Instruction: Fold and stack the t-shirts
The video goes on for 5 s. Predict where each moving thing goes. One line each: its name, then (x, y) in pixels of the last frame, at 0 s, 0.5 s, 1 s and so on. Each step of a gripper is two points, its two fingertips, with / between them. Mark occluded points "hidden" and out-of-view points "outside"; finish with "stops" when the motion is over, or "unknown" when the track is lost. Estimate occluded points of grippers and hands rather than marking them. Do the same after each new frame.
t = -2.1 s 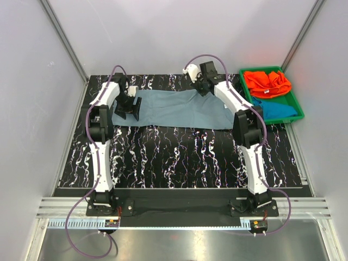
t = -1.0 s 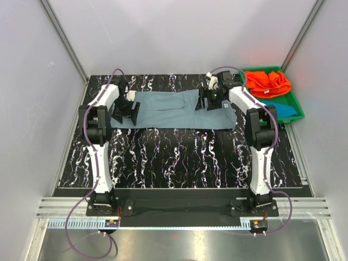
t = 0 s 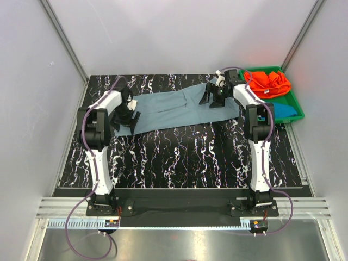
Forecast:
grey-blue t-shirt: (177, 109) (177, 109) (177, 109) (177, 109) (176, 110) (174, 116) (173, 120) (173, 121) (173, 122) (174, 125) (175, 128)
robot's left gripper: (119, 131)/(133, 134) (119, 94)/(134, 99) (125, 111)/(138, 115) (125, 114)/(138, 117) (126, 125)/(139, 128) (137, 147)/(149, 153) (137, 139)/(150, 145) (131, 136)/(143, 140) (131, 138)/(143, 142) (135, 150)/(147, 156) (140, 157)/(151, 164)
robot's right gripper: (200, 104)/(210, 107) (203, 100)/(213, 102) (203, 108)/(214, 111) (202, 108)/(212, 112) (201, 100)/(211, 104) (201, 96)/(210, 100) (203, 96)/(213, 100) (205, 99)/(215, 103) (203, 99)/(213, 104) (201, 96)/(211, 101) (199, 93)/(209, 98)

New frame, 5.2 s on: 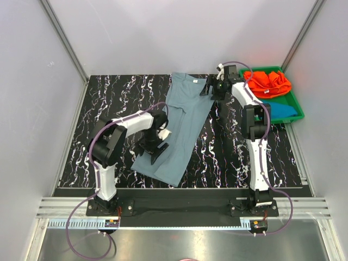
robot's left gripper: (142, 156)/(153, 164) (147, 144)/(159, 152) (149, 149)/(160, 155) (150, 150)/(161, 156) (159, 155)/(169, 163) (162, 140)/(173, 150) (134, 144)/(147, 149) (143, 160)/(152, 161) (146, 168)/(154, 168) (147, 169)/(152, 169) (151, 171)/(151, 171)
robot's right gripper: (200, 95)/(210, 99) (199, 100)/(212, 97) (189, 115)/(201, 114) (184, 111)/(195, 111) (184, 109)/(195, 109) (192, 101)/(205, 99) (199, 137)/(210, 137) (200, 167)/(208, 172) (196, 171)/(205, 175) (194, 175)/(201, 177) (197, 176)/(197, 176)

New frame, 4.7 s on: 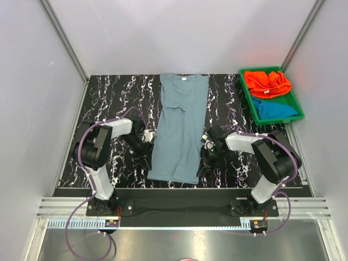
grey-blue t-shirt: (180, 128) (180, 127) (180, 124) (181, 117) (183, 109) (184, 106) stops
robot's left gripper: (148, 170)/(152, 169) (151, 171)/(151, 171) (151, 161)/(151, 161) (152, 144)/(152, 144) (155, 121)/(155, 121) (158, 112)/(158, 112) (160, 112)/(160, 112) (154, 106)/(165, 110) (158, 102)/(164, 104) (171, 125)/(171, 125) (172, 127)/(172, 127)
robot's right gripper: (197, 176)/(197, 176) (198, 176)/(198, 176) (193, 157)/(193, 157) (198, 144)/(198, 144) (206, 118)/(206, 118) (205, 111)/(205, 111) (206, 111)/(206, 111) (202, 107)/(210, 108) (200, 97)/(208, 98) (192, 102)/(198, 104) (185, 109)/(191, 111)

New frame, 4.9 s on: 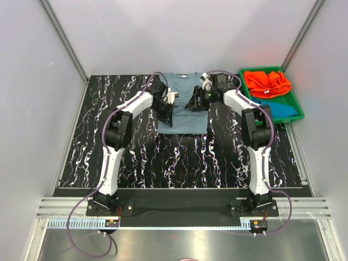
grey-blue t-shirt: (184, 104) (184, 104) (184, 104) (184, 104) (184, 104) (185, 106) (186, 114) (186, 119) stops
robot's left gripper: (172, 126)/(172, 126) (173, 127)/(173, 127) (173, 127)/(173, 127) (173, 127)/(173, 127) (174, 128)/(174, 128) (173, 130)/(173, 130) (169, 140)/(169, 140) (171, 150)/(171, 150) (168, 149)/(168, 149) (158, 138)/(167, 142) (151, 150)/(162, 153)
robot's right gripper: (186, 108)/(192, 111) (182, 111)/(188, 113) (182, 115)/(188, 117) (180, 98)/(186, 99) (183, 104)/(190, 105) (186, 118)/(192, 119) (189, 131)/(196, 133) (187, 135)/(195, 136) (188, 134)/(196, 134) (194, 126)/(203, 124) (208, 149)/(216, 151)

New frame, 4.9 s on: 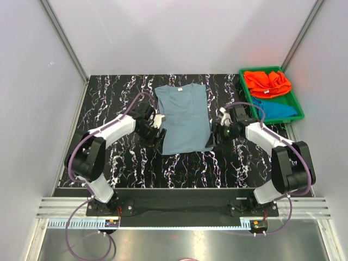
grey-blue t-shirt: (184, 119) (184, 119) (184, 119) (184, 119) (184, 119) (185, 119) (186, 122) (186, 116) (185, 113) (183, 110) (183, 109)
robot's left gripper: (151, 149)/(162, 153) (154, 148)/(163, 150) (157, 148)/(164, 150) (160, 150)/(166, 151) (164, 152)/(165, 152) (164, 151)/(164, 151) (163, 146)/(163, 146) (162, 127)/(162, 127) (164, 108)/(164, 108) (162, 97)/(162, 97) (163, 99)/(163, 99)
robot's right gripper: (206, 146)/(214, 148) (208, 145)/(215, 148) (207, 143)/(213, 146) (207, 145)/(212, 147) (208, 146)/(209, 146) (208, 144)/(208, 144) (210, 143)/(210, 143) (209, 128)/(209, 128) (206, 109)/(206, 109) (203, 99)/(203, 99) (202, 99)/(202, 99)

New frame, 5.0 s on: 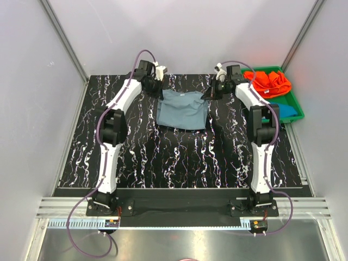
grey-blue t-shirt: (183, 110) (183, 100) (181, 105) (179, 116) (177, 122) (176, 126) stops
robot's left gripper: (163, 99)/(163, 99) (163, 84)/(163, 84) (155, 101)/(155, 101) (150, 136)/(150, 136) (144, 147)/(154, 147) (142, 140)/(153, 150) (137, 144)/(143, 154) (138, 148)/(144, 157) (139, 148)/(145, 156) (138, 147)/(145, 156) (135, 146)/(139, 156)
robot's right gripper: (202, 99)/(202, 99) (203, 91)/(203, 91) (201, 106)/(201, 106) (196, 145)/(196, 145) (195, 148)/(200, 151) (196, 148)/(202, 143) (198, 165)/(200, 156) (196, 170)/(197, 161) (191, 171)/(192, 163) (192, 165)/(192, 163) (192, 161)/(192, 161)

